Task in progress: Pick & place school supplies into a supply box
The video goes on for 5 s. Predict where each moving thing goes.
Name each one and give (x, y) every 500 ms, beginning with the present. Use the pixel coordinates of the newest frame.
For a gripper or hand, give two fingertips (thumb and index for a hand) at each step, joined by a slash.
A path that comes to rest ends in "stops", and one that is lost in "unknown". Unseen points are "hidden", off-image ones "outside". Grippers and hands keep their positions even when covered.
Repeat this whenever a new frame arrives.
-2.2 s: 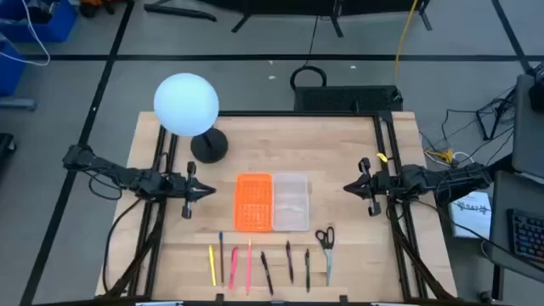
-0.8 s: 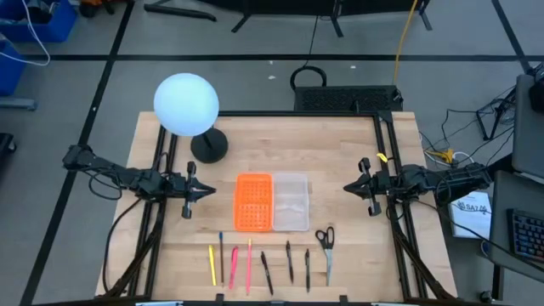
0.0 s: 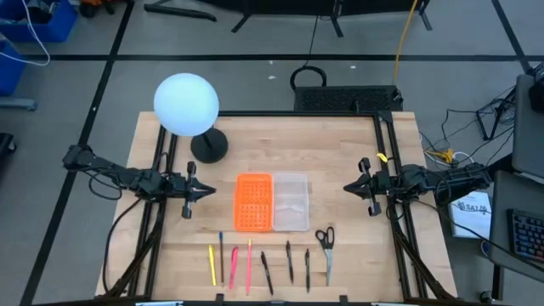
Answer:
robot's right gripper: (342, 189)/(342, 189) (342, 189)/(342, 189) (342, 189)/(342, 189) (342, 189)/(342, 189) (342, 189)/(342, 189) (342, 189)/(342, 189) (343, 188)/(343, 188) (344, 181)/(344, 181) (340, 174)/(340, 174) (328, 202)/(328, 202) (334, 225)/(334, 225)

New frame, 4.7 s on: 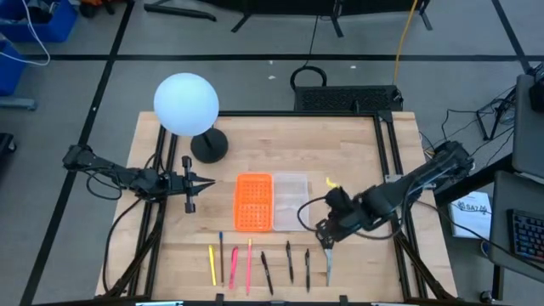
black-handled scissors: (326, 252) (326, 252) (326, 252) (326, 252) (326, 252) (328, 252) (333, 245) (317, 226) (299, 201) (294, 196) (293, 197)
robot's right gripper: (331, 218)/(331, 218) (329, 231)/(330, 230) (321, 237)/(330, 234) (325, 235)/(332, 233) (321, 234)/(328, 232) (330, 234)/(333, 233) (328, 230)/(330, 230) (312, 213)/(314, 213) (291, 184)/(293, 184) (284, 184)/(286, 183) (284, 184)/(285, 183)

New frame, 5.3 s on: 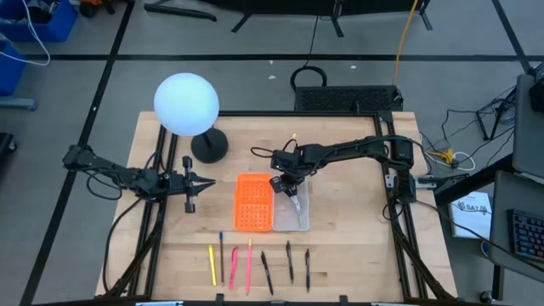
robot's left gripper: (215, 181)/(215, 183) (215, 181)/(215, 183) (215, 181)/(215, 183) (215, 181)/(215, 183) (215, 181)/(215, 183) (215, 181)/(215, 183) (215, 181)/(215, 183) (215, 181)/(215, 183) (215, 181)/(215, 183) (215, 181)/(215, 183) (225, 205)/(226, 206)
robot's right gripper: (285, 184)/(287, 183) (284, 183)/(290, 180) (294, 169)/(294, 168) (312, 173)/(312, 173) (326, 180)/(326, 180) (330, 186)/(330, 186) (338, 193)/(338, 193) stops

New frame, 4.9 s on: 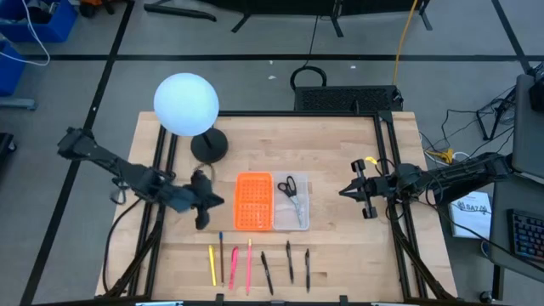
brown pencil with blue cap: (222, 258) (222, 258) (222, 258) (222, 258) (222, 258) (222, 258) (222, 258) (214, 258) (222, 253) (243, 238) (265, 221)
yellow highlighter: (212, 265) (212, 265) (212, 265) (212, 265) (212, 265) (212, 265) (212, 265) (197, 261) (190, 253) stops
robot's left gripper: (225, 201)/(225, 203) (218, 220)/(219, 221) (211, 234)/(212, 235) (223, 225)/(224, 226) (219, 231)/(225, 234) (216, 236)/(224, 239) (218, 235)/(226, 238) (220, 235)/(222, 236) (231, 231)/(232, 231) (257, 213)/(258, 213) (296, 191)/(297, 191)

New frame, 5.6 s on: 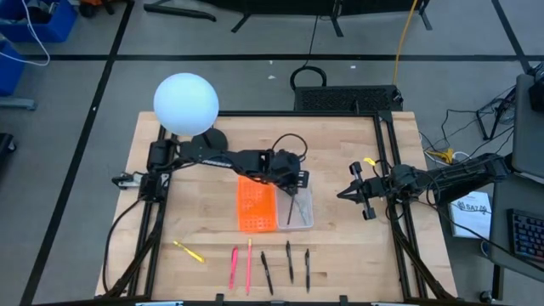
person's hand: outside outside outside outside (30, 162)/(31, 168) (46, 137)/(47, 143) (66, 79)/(67, 86) (86, 34)/(86, 42) (94, 18)/(94, 25) (89, 5)/(90, 11) outside
robot's left gripper: (296, 182)/(297, 182) (289, 181)/(290, 181) (288, 178)/(289, 178) (287, 180)/(288, 180) (288, 183)/(292, 183) (289, 183)/(296, 185) (260, 167)/(261, 168) (245, 208)/(245, 208) (229, 207)/(229, 207) (228, 200)/(228, 201) (228, 182)/(229, 185)
robot's right gripper: (336, 197)/(336, 197) (336, 197)/(336, 197) (336, 197)/(336, 197) (336, 197)/(336, 197) (336, 197)/(336, 197) (336, 197)/(336, 197) (336, 198)/(336, 198) (336, 197)/(336, 197) (334, 196)/(334, 196) (334, 193)/(334, 193) (324, 186)/(324, 186)

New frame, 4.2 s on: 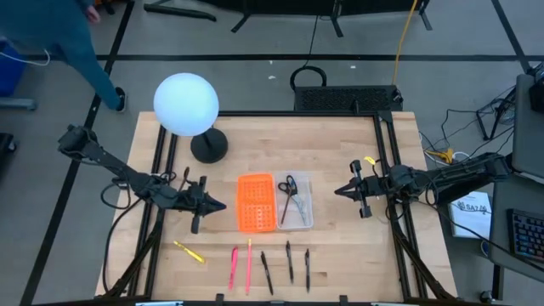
person's hand: (96, 14)/(97, 20) (87, 3)/(88, 8) outside outside outside outside outside outside outside outside outside
robot's left gripper: (226, 207)/(226, 207) (229, 191)/(229, 194) (229, 185)/(229, 188) (230, 192)/(230, 195) stops
robot's right gripper: (334, 193)/(334, 193) (333, 188)/(333, 188) (315, 201)/(315, 201) (306, 260)/(306, 260) (309, 278)/(312, 276) (306, 283)/(319, 281) (306, 283)/(317, 280) (317, 274)/(322, 271) (312, 273)/(314, 272) (294, 254)/(295, 254) (287, 211)/(288, 210)

